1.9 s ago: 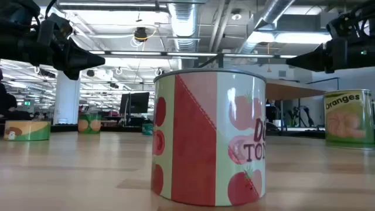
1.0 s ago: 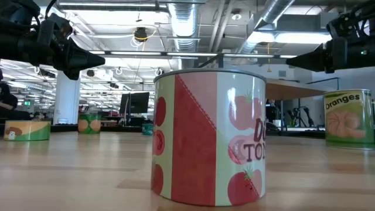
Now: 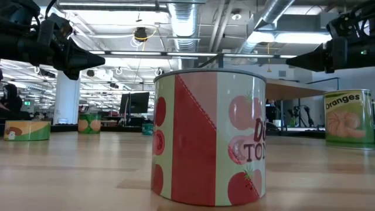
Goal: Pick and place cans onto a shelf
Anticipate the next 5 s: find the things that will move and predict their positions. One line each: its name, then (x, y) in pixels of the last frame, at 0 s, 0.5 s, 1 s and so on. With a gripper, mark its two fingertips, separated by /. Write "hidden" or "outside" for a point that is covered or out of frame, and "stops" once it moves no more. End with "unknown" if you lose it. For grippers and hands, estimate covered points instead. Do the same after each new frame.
green and yellow oranges can: (349, 120) (349, 120) (349, 120) (349, 120) (349, 120) (349, 120) (349, 119) (349, 119) (352, 118) (336, 102) (293, 56)
robot's right gripper: (286, 64)/(286, 64) (289, 41)/(288, 43) (294, 20)/(294, 20) outside (278, 12)/(278, 12) (340, 75)/(339, 76) (331, 91)/(334, 89) (331, 89)/(339, 88) (333, 97)/(341, 94) (336, 88)/(336, 88) (299, 11)/(299, 11)

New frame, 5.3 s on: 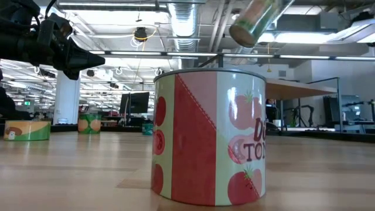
green and yellow oranges can: (258, 17) (253, 37) (247, 57) (244, 69) stops
robot's right gripper: outside (252, 34)/(252, 34) (248, 57)/(248, 57) (248, 58)/(247, 58) (243, 57)/(243, 58) (242, 57)/(242, 57) (241, 56)/(241, 57) (240, 35)/(239, 35) (232, 22)/(232, 22) (252, 24)/(252, 24) (271, 23)/(270, 23)

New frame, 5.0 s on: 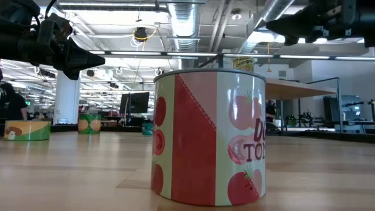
green peach can: (89, 124) (89, 124) (89, 124) (89, 124) (89, 124) (89, 124) (90, 124) (90, 124) (103, 106) (106, 97) (99, 113)
robot's left gripper: (104, 62)/(104, 62) (104, 62)/(104, 62) (104, 62)/(104, 62) (107, 57)/(107, 57) (117, 75)/(117, 75) (103, 90)/(104, 90) (93, 114)/(94, 116) (92, 119)/(92, 119) (101, 97)/(101, 97) (103, 65)/(103, 65) (88, 102)/(88, 102)
robot's right gripper: (270, 23)/(270, 23) (274, 24)/(273, 24) (269, 42)/(269, 42) (277, 39)/(277, 39) (279, 40)/(279, 40) (279, 40)/(279, 40) (278, 42)/(278, 42) (278, 42)/(278, 42) (278, 42)/(278, 42) (278, 43)/(278, 43) (279, 39)/(279, 39)

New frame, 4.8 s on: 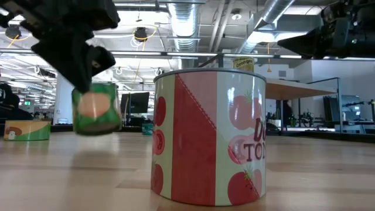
green peach can: (97, 109) (103, 121) (106, 126) (106, 126) (106, 126) (106, 126) (106, 126) (106, 126) (106, 126) (109, 124) (121, 112)
robot's left gripper: (86, 94)/(86, 94) (103, 102)/(100, 101) (114, 68)/(111, 66) (130, 47)/(130, 47) (126, 56)/(126, 56) (127, 61)/(127, 61) (112, 54)/(112, 54) (109, 50)/(109, 50) (108, 53)/(108, 53) (108, 56)/(108, 56) (108, 57)/(108, 57)
robot's right gripper: (279, 41)/(279, 41) (279, 39)/(279, 39) (280, 36)/(280, 36) (283, 20)/(283, 20) (281, 1)/(281, 1) outside outside outside (116, 58)/(123, 62) (114, 107)/(118, 105) (118, 106)/(119, 106)

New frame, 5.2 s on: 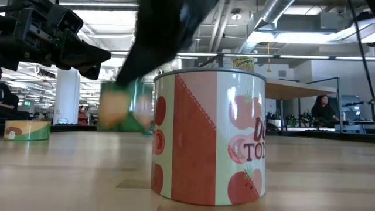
green peach can: (126, 107) (249, 49) (285, 37) (274, 65) (267, 75) (264, 80) stops
robot's left gripper: (109, 57)/(109, 57) (109, 57)/(109, 57) (111, 57)/(111, 57) (120, 54)/(120, 54) (127, 50)/(127, 50) (127, 54)/(127, 54) (127, 53)/(127, 53) (127, 53)/(127, 53) (127, 53)/(127, 53) (126, 61)/(126, 61) (129, 69)/(129, 69)
robot's right gripper: (130, 74)/(131, 75) (256, 22)/(255, 23) (278, 20)/(278, 20) (265, 58)/(265, 58) (256, 74)/(256, 74) (254, 75)/(258, 75) (268, 64)/(272, 64) (278, 73)/(278, 73) (275, 75)/(275, 75) (275, 55)/(275, 55) (277, 27)/(277, 27)

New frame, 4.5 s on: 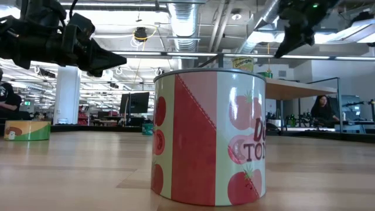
short teal can: (150, 130) (150, 130) (150, 130) (150, 130) (143, 124) (132, 115) (121, 107) (143, 106) (173, 128) (166, 141) (164, 141)
robot's left gripper: (126, 61)/(126, 61) (129, 69)/(129, 69) (138, 91)/(138, 91) (155, 108)/(156, 109) (153, 128)/(153, 130) (142, 124)/(142, 124) (118, 96)/(117, 95) (147, 92)/(147, 92) (186, 106)/(184, 106) (167, 99)/(161, 98) (125, 35)/(124, 34)
robot's right gripper: (275, 55)/(275, 55) (277, 27)/(277, 27) (289, 15)/(289, 15) (290, 14)/(289, 14) (290, 14)/(289, 14) (290, 13)/(289, 13) (286, 10)/(285, 10) (280, 1)/(280, 2) (273, 8)/(273, 8) (267, 20)/(267, 20) (217, 65)/(216, 65)

